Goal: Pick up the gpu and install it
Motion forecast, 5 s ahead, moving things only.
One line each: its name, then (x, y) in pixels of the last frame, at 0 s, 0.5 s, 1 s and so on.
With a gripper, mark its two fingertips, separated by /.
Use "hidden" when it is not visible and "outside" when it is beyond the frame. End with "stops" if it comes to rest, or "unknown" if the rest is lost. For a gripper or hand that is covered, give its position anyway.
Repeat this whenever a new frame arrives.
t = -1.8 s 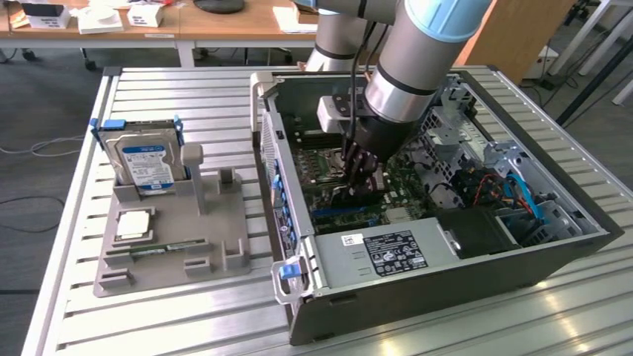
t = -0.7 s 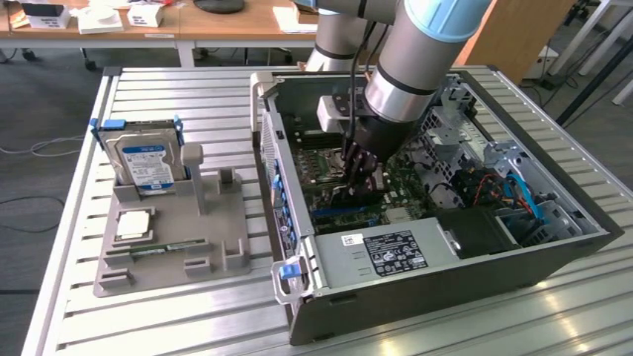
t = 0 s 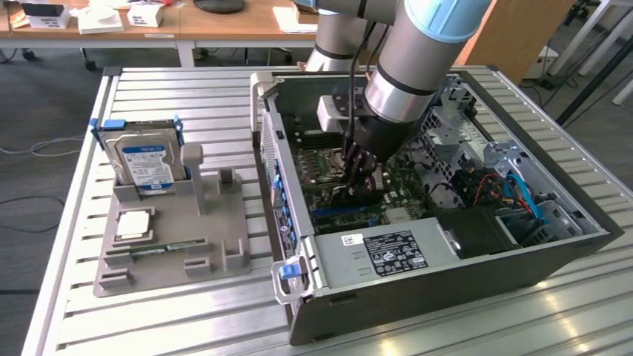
gripper: (352, 196)/(350, 191) (352, 196)/(350, 191) (352, 196)/(350, 191) (352, 196)/(350, 191) (352, 196)/(350, 190) (353, 199)/(348, 187) (353, 200)/(347, 186) (353, 199)/(347, 186) (354, 196)/(347, 183) (354, 192)/(347, 179) (356, 189)/(347, 176)

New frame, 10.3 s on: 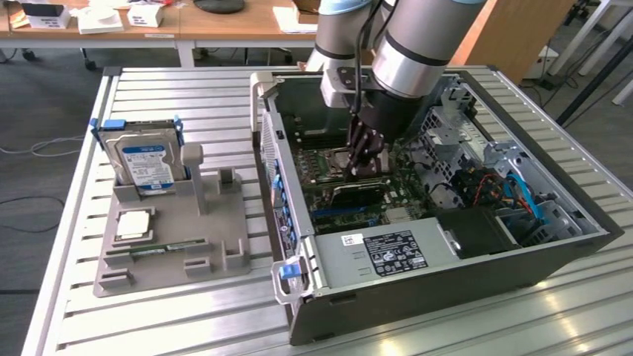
gripper: (351, 178)/(347, 175) (350, 178)/(347, 175) (348, 178)/(344, 175) (344, 178)/(340, 175) (339, 178)/(335, 175) (337, 178)/(333, 176) (336, 179)/(332, 176) stops

